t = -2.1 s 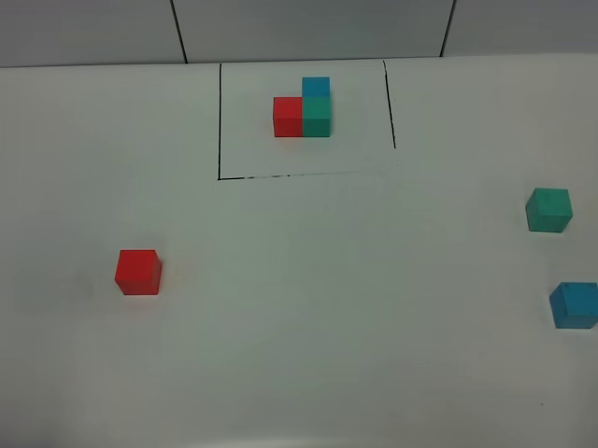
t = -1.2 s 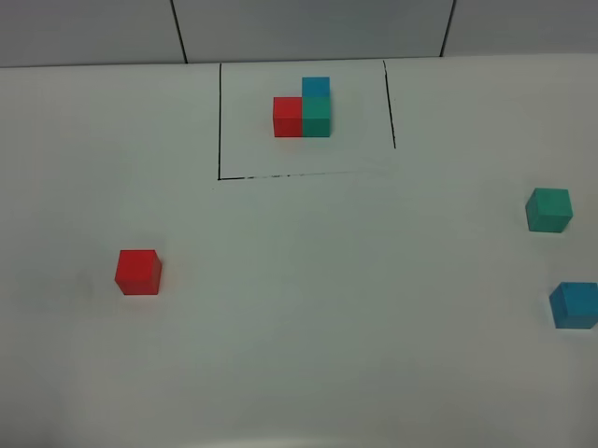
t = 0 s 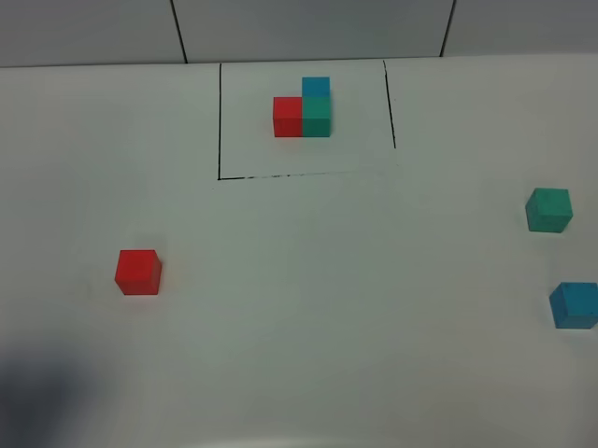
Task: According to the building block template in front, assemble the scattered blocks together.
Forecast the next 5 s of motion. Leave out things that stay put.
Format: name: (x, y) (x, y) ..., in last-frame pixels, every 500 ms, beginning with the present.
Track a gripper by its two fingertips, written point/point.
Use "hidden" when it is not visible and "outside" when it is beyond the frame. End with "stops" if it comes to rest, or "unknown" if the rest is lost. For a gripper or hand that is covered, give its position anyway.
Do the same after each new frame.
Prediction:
red cube: (138, 272) (138, 272) (138, 272) (138, 272) (140, 268) (142, 263) (187, 255) (278, 249) (320, 256) (323, 257) (322, 260)
left gripper: outside (40, 287)/(1, 289) (94, 284)/(39, 283) (149, 280)/(76, 277) (159, 279)/(97, 273) (158, 278)/(114, 269) (198, 279)/(174, 259) (278, 285)/(272, 250) (312, 294)/(311, 255) (320, 296)/(316, 256) (322, 299)/(317, 259)

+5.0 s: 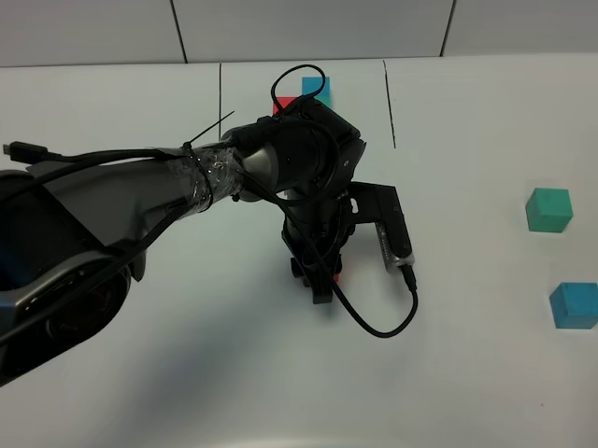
left gripper: (322, 300)/(317, 259) (316, 298)/(312, 249) (297, 283)/(288, 229) (237, 228)/(201, 181) (158, 192)/(102, 158) (70, 171)/(0, 152) (2, 230)/(0, 219) outside outside outside outside

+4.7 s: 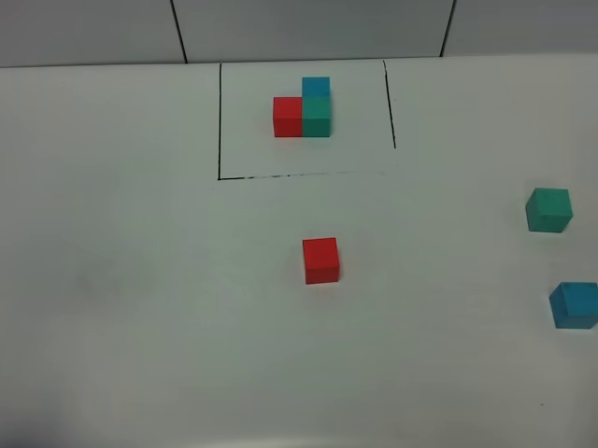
green cube: (548, 210) (548, 210) (548, 210) (548, 210) (548, 210) (548, 210) (548, 210) (548, 210) (548, 210) (544, 210) (486, 224)
right gripper: outside outside outside outside outside outside (588, 275)/(596, 271) (549, 208)/(596, 194) (541, 217)/(584, 208) (531, 227)/(568, 222) (488, 244)/(508, 230)

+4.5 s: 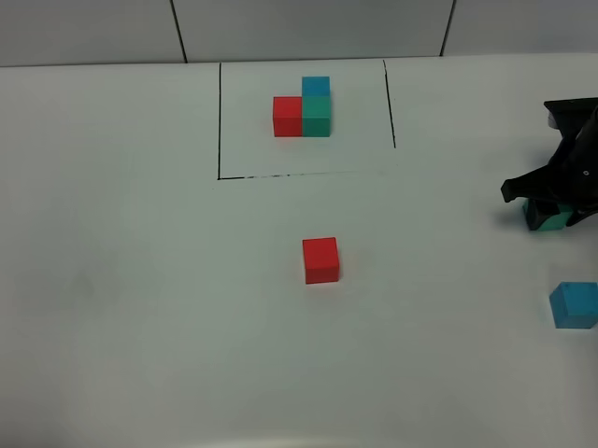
green cube: (547, 209) (489, 223) (430, 237) (372, 251) (365, 255) (360, 257) (355, 258) stops
right gripper: (533, 226)/(571, 222) (489, 244)/(510, 230) (446, 261)/(450, 238) (403, 279)/(389, 246) (395, 284)/(381, 249) (388, 287)/(376, 252) (380, 291)/(371, 254) (372, 293)/(366, 256) (371, 294)/(366, 256) (381, 279)/(376, 233) (484, 256)/(508, 226)

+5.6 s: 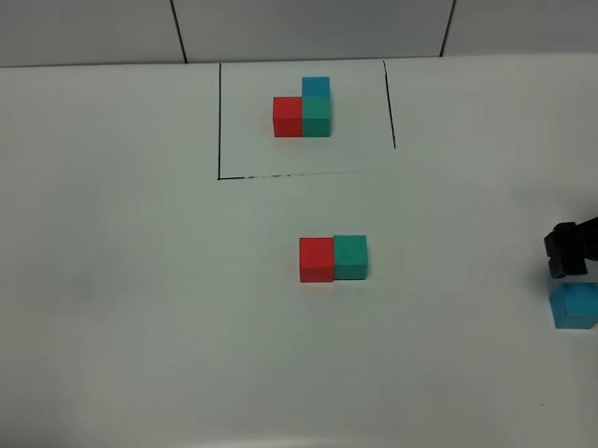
blue cube: (575, 305) (547, 265) (519, 224) (429, 198) (383, 197) (369, 209) (357, 219) (354, 220) (349, 219) stops
right gripper: (557, 274)/(596, 265) (527, 246)/(571, 238) (498, 217)/(544, 211) (408, 193)/(450, 186) (362, 192)/(403, 186) (349, 205)/(389, 200) (337, 215)/(378, 211) (333, 216)/(374, 213) (329, 216)/(370, 214) (328, 217)/(369, 215) (328, 221)/(368, 218)

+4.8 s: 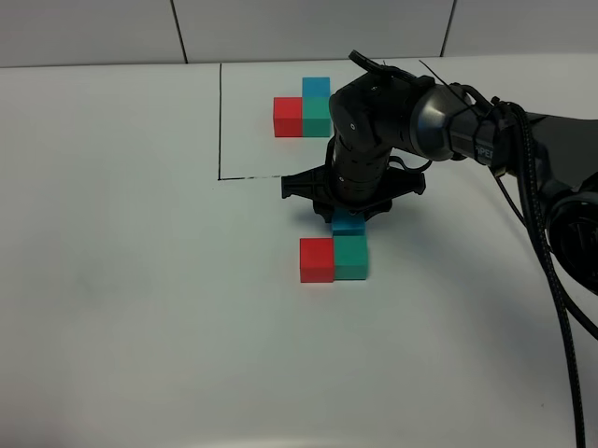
right gripper: (328, 219)/(368, 217) (328, 223)/(369, 220) (329, 226)/(369, 224) (328, 228)/(368, 226) (328, 228)/(368, 226) (308, 210)/(374, 197) (358, 151)/(438, 134) (475, 99)/(549, 90) outside outside outside

